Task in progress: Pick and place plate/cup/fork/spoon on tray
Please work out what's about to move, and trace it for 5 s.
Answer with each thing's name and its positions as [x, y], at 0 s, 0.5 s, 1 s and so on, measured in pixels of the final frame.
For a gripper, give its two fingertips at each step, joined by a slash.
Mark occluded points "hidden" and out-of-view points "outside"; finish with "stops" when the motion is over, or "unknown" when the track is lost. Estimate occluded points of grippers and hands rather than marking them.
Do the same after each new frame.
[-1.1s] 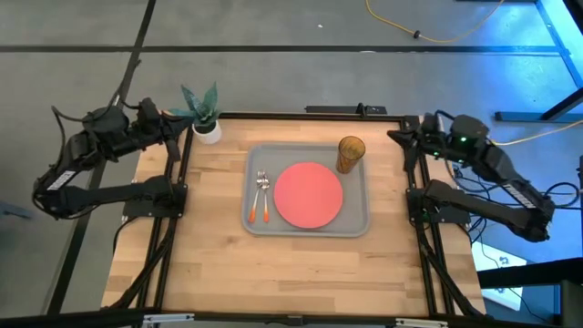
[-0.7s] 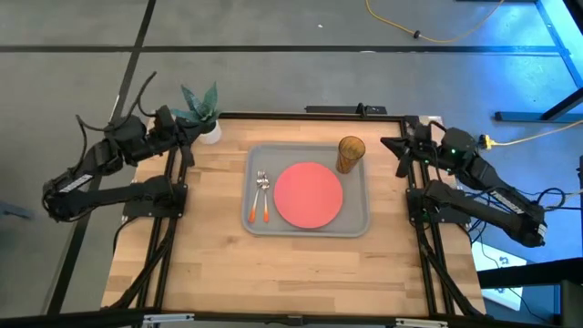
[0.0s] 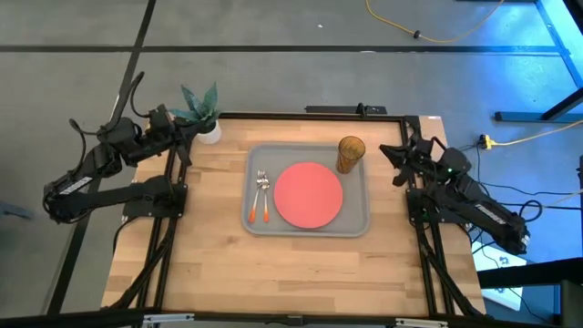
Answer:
robot's left gripper: [208, 122]/[208, 122] [207, 120]/[207, 120] [210, 129]/[210, 129] [207, 137]/[207, 137] [224, 148]/[224, 148] [227, 154]/[227, 154] stops
robot's right gripper: [380, 146]/[380, 146] [370, 154]/[370, 153] stops

